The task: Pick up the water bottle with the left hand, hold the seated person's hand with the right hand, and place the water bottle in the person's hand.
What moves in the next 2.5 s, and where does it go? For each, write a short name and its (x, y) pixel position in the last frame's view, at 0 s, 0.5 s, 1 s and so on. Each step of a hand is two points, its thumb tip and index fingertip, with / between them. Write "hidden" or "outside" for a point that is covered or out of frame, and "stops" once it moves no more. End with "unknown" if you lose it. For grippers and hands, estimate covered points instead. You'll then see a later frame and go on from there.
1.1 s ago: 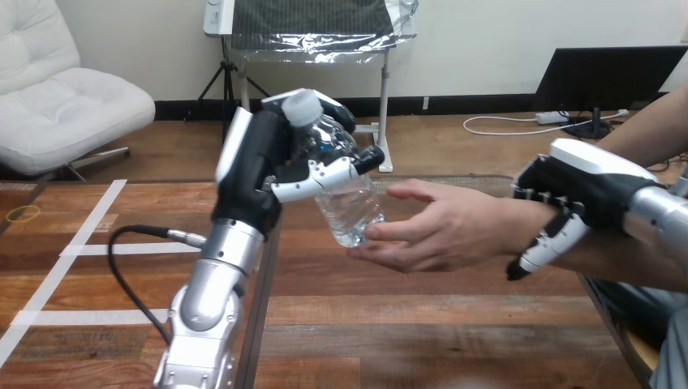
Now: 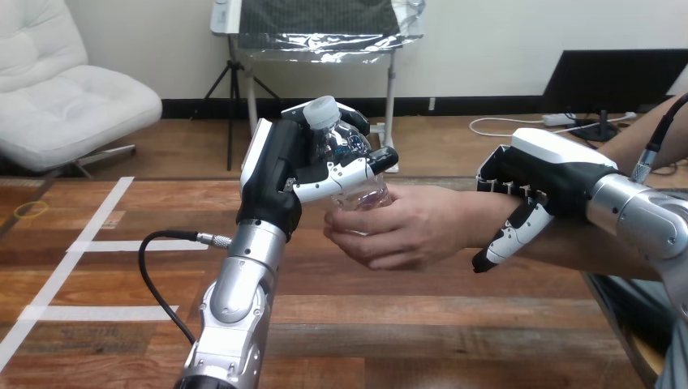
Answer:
clear plastic water bottle: (346, 170) (350, 166) (354, 162) (358, 158) (365, 154) (369, 150)
left robot hand: (394, 155)/(367, 130) (398, 150)/(370, 125) (402, 146)/(373, 120) (409, 145)/(381, 112) (418, 134)/(391, 84) (420, 115)/(391, 52)
right robot hand: (476, 268)/(480, 189) (476, 265)/(480, 187) (475, 262)/(480, 184) (476, 262)/(481, 185) (469, 258)/(478, 190) (457, 246)/(471, 192)
human hand: (371, 190)/(326, 217) (367, 186)/(328, 211) (363, 181)/(331, 205) (360, 178)/(332, 200) (360, 176)/(333, 196) (360, 172)/(334, 192)

